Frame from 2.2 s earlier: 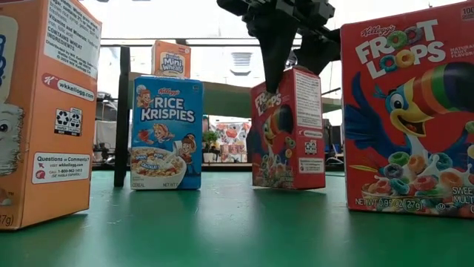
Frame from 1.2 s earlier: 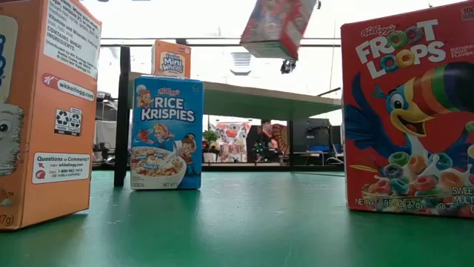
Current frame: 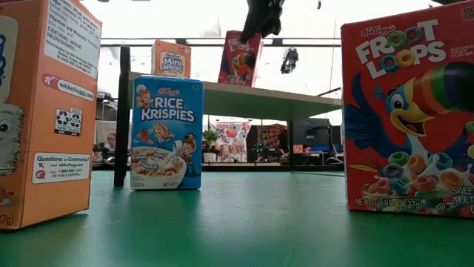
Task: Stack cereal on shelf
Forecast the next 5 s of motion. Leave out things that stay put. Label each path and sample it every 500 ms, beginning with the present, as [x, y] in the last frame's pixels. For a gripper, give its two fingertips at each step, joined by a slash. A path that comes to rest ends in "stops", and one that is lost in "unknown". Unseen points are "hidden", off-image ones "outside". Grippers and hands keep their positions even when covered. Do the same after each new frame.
red Froot Loops box: [240, 61] [236, 70] [236, 73] [236, 73] [236, 73] [236, 74] [238, 76] [238, 76] [236, 76] [232, 75] [231, 74]
robot's right gripper: [244, 43]/[247, 49] [238, 53]/[242, 59] [238, 51]/[244, 59] [230, 8]/[234, 17] [236, 69]/[236, 69] [244, 81]/[244, 81] [249, 82]/[249, 82] [269, 67]/[269, 67] [252, 62]/[253, 62] [248, 60]/[248, 60] [247, 59]/[247, 59]

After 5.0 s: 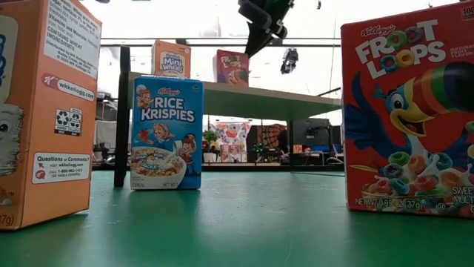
robot's right gripper: [247, 59]/[247, 59] [237, 39]/[237, 39] [234, 92]/[234, 92] [233, 92]/[234, 92] [232, 91]/[232, 91] [232, 96]/[232, 96] [233, 34]/[233, 34] [409, 33]/[409, 33] [420, 34]/[413, 45] [448, 67]/[424, 74] [436, 83]/[414, 92]

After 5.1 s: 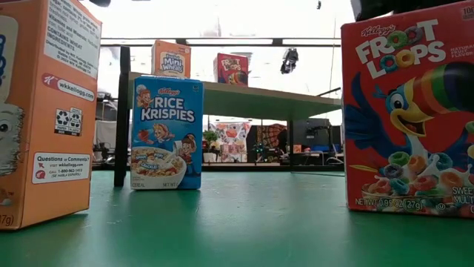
orange Mini Wheats box: hidden hidden [378, 65] [319, 29] [249, 17] [217, 47] [216, 59] [216, 57] [215, 58] [212, 60] [197, 58]
robot's right gripper: [434, 82]/[415, 91] [422, 82]/[413, 87] [398, 30]/[393, 40] outside outside [223, 22]/[223, 25] [222, 27]/[223, 32] [237, 2]/[238, 11] [237, 48]/[237, 48] [233, 54]/[233, 54] [217, 51]/[217, 51]

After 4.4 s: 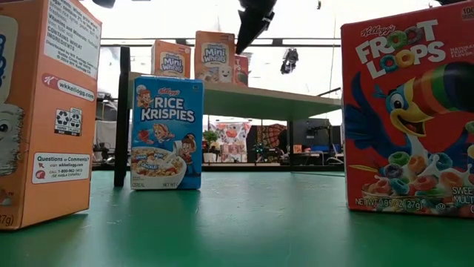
orange Mini Wheats box: [215, 60] [200, 58] [186, 56] [182, 56] [182, 56] [180, 55] [175, 55] stops
robot's right gripper: [238, 55]/[238, 55] [221, 52]/[221, 52] [207, 53]/[207, 53] [206, 52]/[206, 52] [216, 40]/[216, 40] [205, 44]/[205, 44] [199, 45]/[199, 45] [219, 46]/[219, 46] [184, 56]/[184, 56] [177, 53]/[177, 53] [177, 53]/[177, 53]

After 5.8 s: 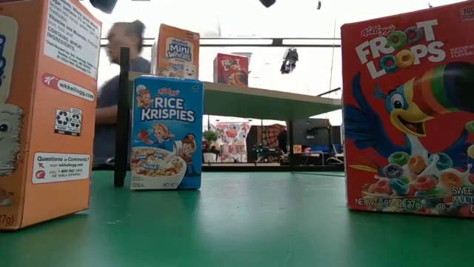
red Froot Loops box: [416, 111] [416, 111] [416, 111] [415, 112] [412, 112] [409, 113] [406, 113] [375, 79] [337, 36] [301, 6] [275, 28]
robot's right gripper: outside outside outside outside/[409, 16] outside/[398, 22] outside/[379, 31] [400, 39]/[386, 66] [394, 37]/[386, 57] outside/[374, 2] outside outside/[252, 0]

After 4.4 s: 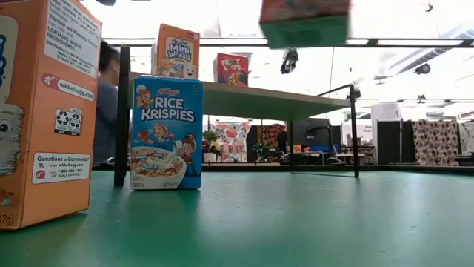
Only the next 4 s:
red Froot Loops box: [307, 1] [280, 23] [253, 45] [248, 54] [248, 59] [247, 63] stops
robot's right gripper: outside outside [252, 22]/[251, 28] [248, 38]/[248, 46] [246, 21]/[247, 31] [256, 2]/[255, 11] [265, 45]/[265, 45] [262, 56]/[262, 56] [261, 81]/[261, 81]

